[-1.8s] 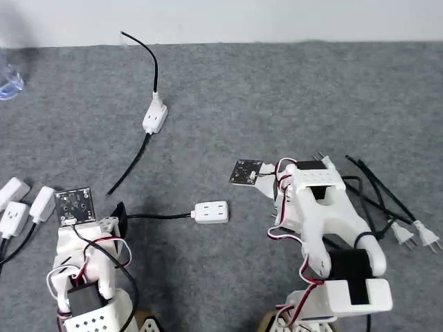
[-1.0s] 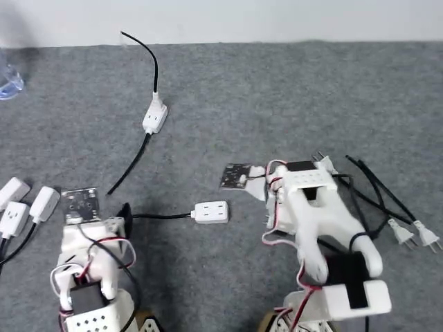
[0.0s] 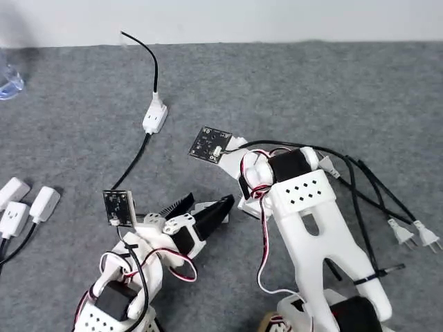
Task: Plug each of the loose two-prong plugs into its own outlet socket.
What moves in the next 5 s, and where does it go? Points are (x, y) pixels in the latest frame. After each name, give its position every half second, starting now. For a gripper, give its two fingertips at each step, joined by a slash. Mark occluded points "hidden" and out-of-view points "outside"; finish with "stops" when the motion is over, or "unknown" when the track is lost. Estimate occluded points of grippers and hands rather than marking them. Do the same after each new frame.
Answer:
left gripper: (192, 194)/(232, 196) (193, 192)/(231, 195) (193, 190)/(230, 195) (194, 189)/(230, 194) (193, 187)/(230, 193) (192, 185)/(228, 191) (191, 186)/(226, 192) (185, 189)/(220, 193) (160, 193)/(200, 185) (121, 206)/(159, 191) (106, 211)/(143, 194)
right gripper: (249, 210)/(254, 203) (245, 211)/(250, 203) (241, 211)/(246, 204) (239, 211)/(244, 204) (239, 211)/(244, 203) (237, 210)/(242, 203) (236, 212)/(241, 204) (232, 213)/(236, 205) (225, 206)/(229, 197) (224, 210)/(226, 201) (224, 213)/(225, 204)

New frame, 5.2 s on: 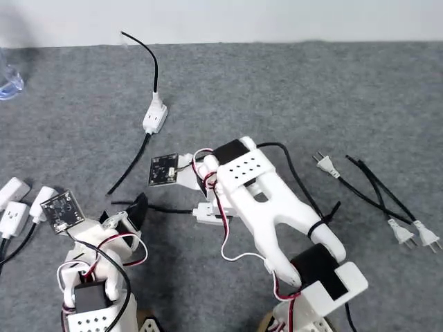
left gripper: (106, 211)/(143, 194) (106, 211)/(143, 194) (106, 211)/(143, 194) (109, 213)/(140, 198) (129, 216)/(152, 211) (168, 217)/(190, 230) (194, 212)/(211, 236) (208, 207)/(215, 233) (210, 208)/(214, 231) (198, 186)/(203, 206) (170, 135)/(183, 150)
right gripper: (224, 214)/(225, 205) (226, 218)/(226, 209) (223, 217)/(226, 202) (253, 204)/(262, 185) (298, 199)/(316, 186) (317, 215)/(340, 211) (318, 221)/(342, 219) (323, 224)/(347, 223) stops

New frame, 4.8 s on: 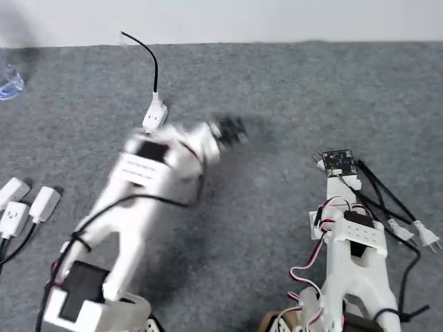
left gripper: (179, 154)/(189, 169) (158, 107)/(174, 120) (156, 104)/(172, 115) (151, 101)/(168, 109) (156, 104)/(182, 109) (132, 100)/(156, 104) (36, 142)/(62, 138) (33, 195)/(58, 196) (41, 198)/(62, 207) (47, 183)/(61, 192) (136, 193)/(144, 206)

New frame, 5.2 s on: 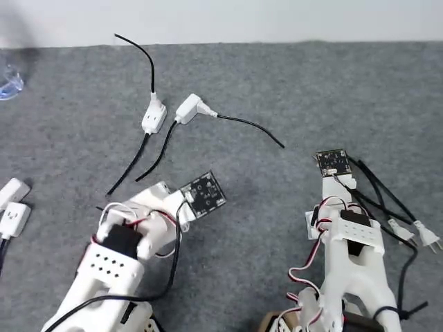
white outlet socket with black cord: hidden (199, 215) (204, 225) hidden hidden hidden (204, 221) hidden (204, 221) stops
left gripper: (171, 197)/(178, 212) (192, 209)/(194, 226) (190, 221)/(195, 242) (186, 197)/(196, 237) (186, 195)/(196, 235) (185, 194)/(197, 234) (184, 191)/(196, 232) (188, 197)/(203, 238) (163, 181)/(189, 203) (175, 193)/(195, 208) (196, 205)/(207, 218)

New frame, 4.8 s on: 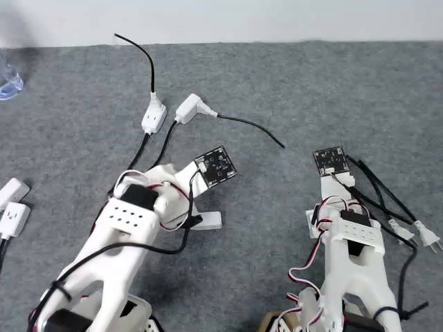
white outlet socket with black cord: (204, 221) (206, 221) (203, 234) (203, 234) (201, 224) hidden (206, 218) stops
left gripper: (189, 205)/(201, 219) (206, 206)/(215, 217) (202, 225)/(202, 257) (202, 225)/(203, 255) (203, 212)/(206, 231) (207, 207)/(213, 231) (208, 198)/(219, 220) (161, 194)/(181, 204) (135, 195)/(158, 199) (130, 198)/(152, 201) (129, 199)/(151, 201)
right gripper: (318, 224)/(341, 221) (318, 224)/(341, 221) (318, 224)/(341, 221) (318, 224)/(341, 221) (318, 224)/(341, 221) (318, 224)/(341, 221) (318, 224)/(341, 221) (351, 213)/(374, 209) (384, 216)/(406, 210) (411, 230)/(430, 221) (418, 233)/(432, 224)

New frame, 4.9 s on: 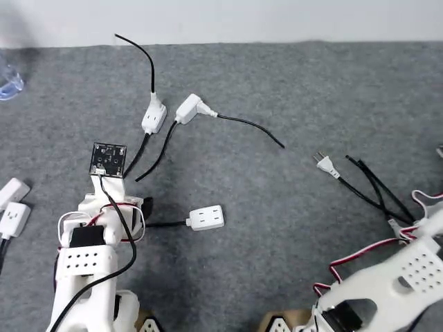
white two-prong plug with black cord: hidden hidden hidden (337, 227) (323, 221) (299, 211) (286, 209) (285, 210) (283, 212) (281, 214) (279, 208)
right gripper: (417, 233)/(433, 224) (418, 232)/(429, 226) (394, 227)/(403, 225) (353, 218)/(362, 222) (322, 210)/(331, 215) (299, 202)/(308, 207) (285, 199)/(294, 204) (287, 198)/(295, 203) (283, 202)/(292, 208) (281, 204)/(289, 210) (279, 200)/(287, 206)

